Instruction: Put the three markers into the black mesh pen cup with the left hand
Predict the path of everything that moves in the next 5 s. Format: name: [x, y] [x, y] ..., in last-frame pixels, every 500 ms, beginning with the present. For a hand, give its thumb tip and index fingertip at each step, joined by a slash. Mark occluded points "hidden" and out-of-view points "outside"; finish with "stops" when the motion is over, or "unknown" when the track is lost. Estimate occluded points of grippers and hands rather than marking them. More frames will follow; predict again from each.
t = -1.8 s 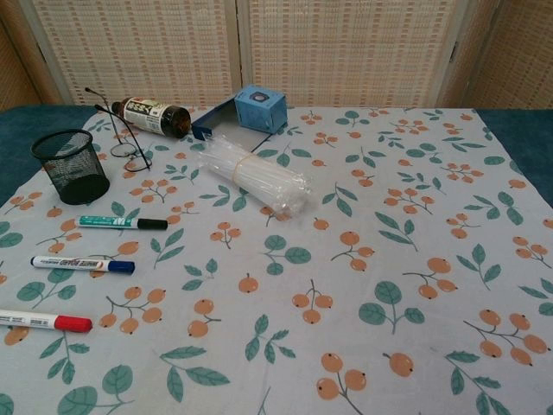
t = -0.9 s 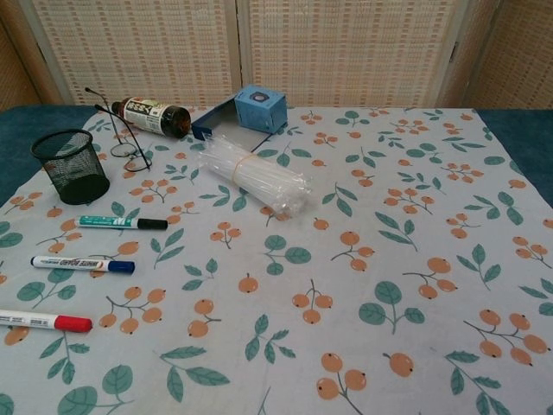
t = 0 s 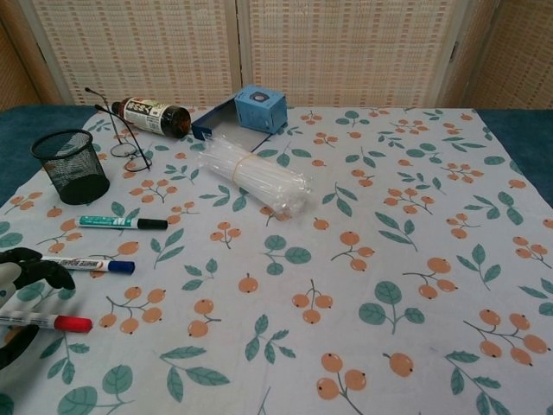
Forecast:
red-capped white marker: [40, 321] [37, 322] [32, 323] [13, 307] hidden [48, 62] [61, 86] [71, 110] [71, 135] [73, 158] [74, 156]
left robot hand: [34, 328]/[72, 285] [36, 336]/[65, 311] [36, 342]/[58, 330] [19, 325]/[39, 311] outside [41, 58]/[55, 37] [54, 82]/[68, 63] [65, 103]/[80, 87] [65, 104]/[85, 85] [54, 164]/[82, 133] [59, 273]/[91, 234]

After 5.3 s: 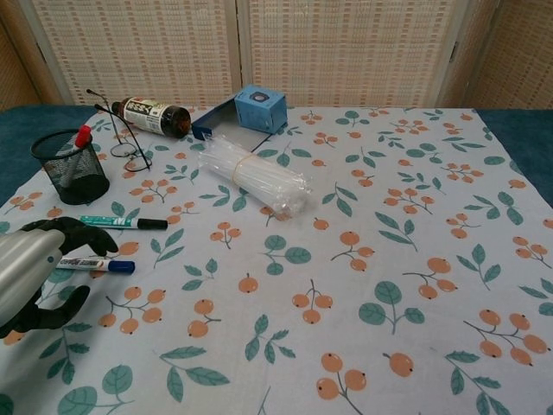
blue-capped white marker: [83, 265] [83, 265] [83, 265] [82, 266] [77, 265] [67, 219] [62, 115] [63, 62] [54, 77] [60, 100] [59, 139]
left robot hand: [86, 289]/[115, 250] [105, 283]/[132, 250] [108, 285]/[133, 257] [111, 277]/[130, 258] [104, 273]/[120, 260] [87, 226]/[105, 209] [65, 107]/[83, 87] [54, 35]/[68, 17] [46, 52]/[59, 33] [53, 76]/[66, 58] [63, 95]/[84, 79]

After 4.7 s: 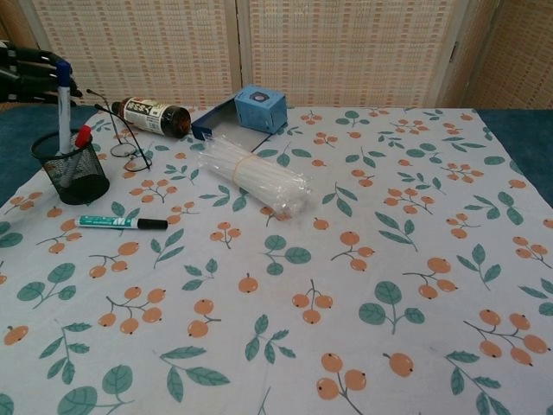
blue-capped white marker: [65, 108] [54, 159] [60, 157] stops
black-capped green marker: [123, 223] [123, 223] [123, 223] [123, 223] [123, 223] [123, 223] [117, 223] [107, 218] [69, 149] [35, 80] [45, 80]
left robot hand: [57, 84]/[71, 67] [67, 102]/[93, 87] [64, 113]/[101, 84] [89, 187]/[121, 154] [113, 245]/[140, 211] [131, 241]/[154, 214] [133, 236]/[152, 217] [122, 227]/[137, 218] [81, 150]/[96, 136] [30, 59]/[44, 46] [36, 60]/[49, 46]

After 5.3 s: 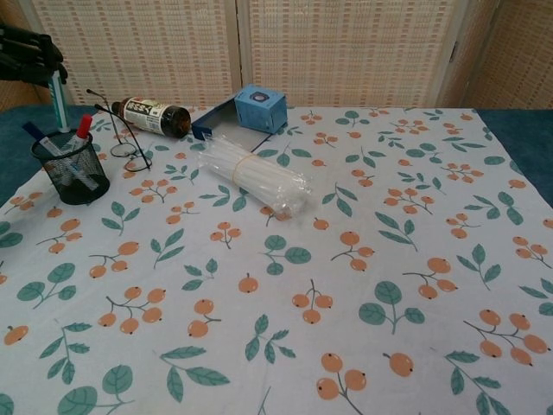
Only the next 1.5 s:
black-capped green marker: [56, 90] [67, 118] [76, 158] [76, 158]
left robot hand: [48, 74]/[60, 59] [61, 101]/[73, 87] [64, 104]/[88, 78] outside

